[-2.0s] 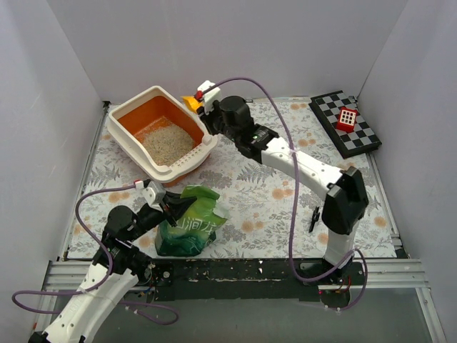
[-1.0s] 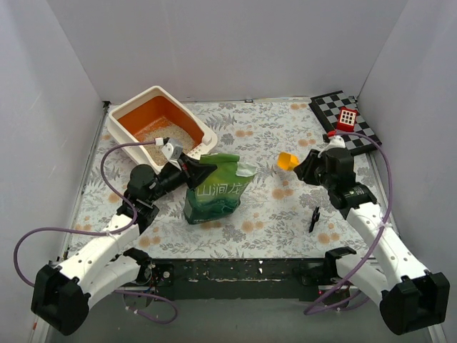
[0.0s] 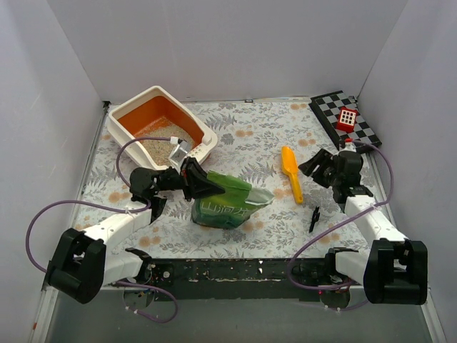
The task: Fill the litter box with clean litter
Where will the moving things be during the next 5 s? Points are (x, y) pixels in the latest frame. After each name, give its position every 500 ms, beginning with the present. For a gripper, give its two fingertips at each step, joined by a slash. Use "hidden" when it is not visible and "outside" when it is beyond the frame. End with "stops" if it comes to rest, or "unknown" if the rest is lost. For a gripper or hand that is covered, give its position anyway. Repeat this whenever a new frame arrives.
green litter bag: (227, 202) (226, 212) (224, 213) (223, 213) (223, 213) (222, 213) (222, 212) (221, 210) (222, 210) (224, 222) (224, 221)
robot's left gripper: (226, 189)/(225, 190) (219, 194)/(219, 195) (215, 194)/(215, 195) (212, 195)/(211, 196) (210, 194)/(210, 194) (210, 193)/(209, 194) (209, 194)/(208, 199) (211, 195)/(210, 195) (211, 198)/(211, 198) (207, 222)/(207, 221) (206, 220)/(206, 220)
robot's right gripper: (301, 166)/(312, 173) (282, 175)/(291, 170) (267, 209)/(268, 196) (260, 218)/(259, 203) (255, 223)/(253, 208) (250, 220)/(250, 209) (250, 212)/(250, 212) (250, 213)/(250, 213) (250, 219)/(250, 219) (250, 229)/(251, 229) (243, 208)/(246, 198)

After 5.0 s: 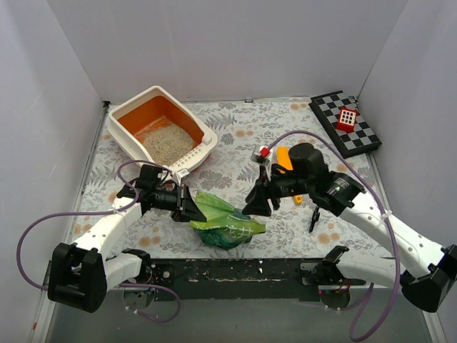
green litter bag: (224, 221) (224, 221) (224, 220) (224, 219) (222, 215) (223, 217) (225, 218) (225, 218) (231, 221) (241, 227) (244, 228)
robot's left gripper: (206, 220)/(206, 220) (205, 220)/(206, 220) (206, 220)/(206, 219) (206, 218)/(206, 217) (205, 203)/(206, 203) (205, 212)/(205, 212) (205, 212)/(206, 212) (206, 213)/(206, 212) (202, 190)/(205, 190) (215, 196)/(218, 206) (230, 205)/(235, 222)
robot's right gripper: (242, 211)/(245, 201) (224, 241)/(225, 227) (225, 242)/(226, 230) (235, 240)/(235, 240) (238, 242)/(239, 236) (235, 233)/(236, 217) (235, 233)/(236, 216) (237, 231)/(237, 231) (244, 229)/(244, 229) (257, 227)/(257, 227) (257, 230)/(257, 230)

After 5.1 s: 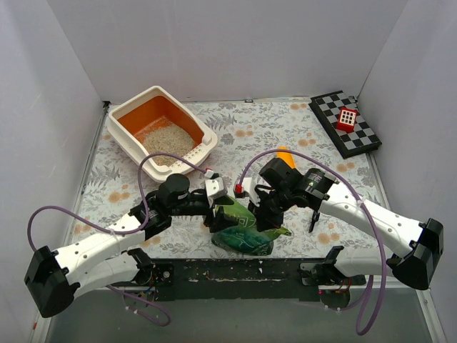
green litter bag: (245, 228) (246, 230) (237, 221) (231, 216) (231, 220) (232, 223) stops
black bag clip: (314, 219) (314, 219) (314, 219) (314, 219) (314, 219) (314, 219) (314, 219) (314, 219) (314, 217) (312, 197) (288, 173)
robot's left gripper: (234, 204)/(238, 222) (240, 220)/(240, 222) (226, 204)/(227, 205) (223, 211)/(223, 213) (222, 216)/(222, 217) (221, 216)/(221, 217) (215, 205)/(221, 220) (212, 200)/(221, 218) (211, 198)/(222, 219) (211, 197)/(222, 219) (216, 202)/(226, 224)
robot's right gripper: (257, 229)/(257, 229) (258, 228)/(258, 228) (243, 202)/(243, 202) (240, 208)/(240, 208) (247, 179)/(255, 171) (305, 190)/(317, 191) (313, 206)/(325, 211) (311, 214)/(323, 219) (315, 217)/(315, 217) (318, 200)/(318, 200) (297, 166)/(297, 166)

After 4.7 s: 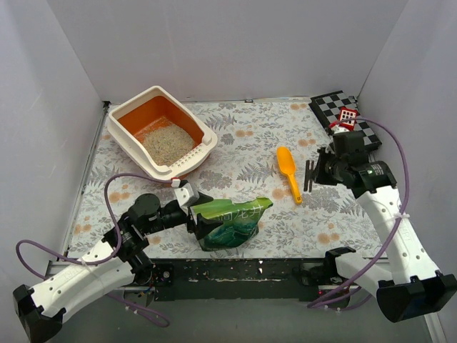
green litter bag: (232, 224) (232, 224) (232, 224) (232, 224) (232, 224) (231, 226) (230, 227) (229, 228) (229, 227) (218, 211) (206, 202)
black bag clip: (310, 176) (269, 171) (251, 187) (244, 196) (244, 201) (248, 207) (249, 210) (246, 211) (247, 209) (235, 184) (222, 177)
robot's left gripper: (213, 200)/(223, 221) (221, 208)/(227, 221) (224, 215)/(225, 217) (224, 215)/(224, 217) (223, 215)/(224, 216) (223, 215)/(224, 217) (223, 216)/(223, 217) (222, 217)/(223, 218) (222, 214)/(222, 215) (213, 193)/(214, 194) (197, 183)/(209, 191)
robot's right gripper: (313, 177)/(313, 177) (277, 170)/(277, 170) (260, 185)/(260, 185) (252, 192)/(252, 192) (251, 197)/(251, 197) (254, 204)/(254, 204) (256, 209)/(256, 209) (255, 214)/(253, 208) (250, 198)/(255, 174) (253, 180)/(273, 164) (256, 174)/(280, 164)

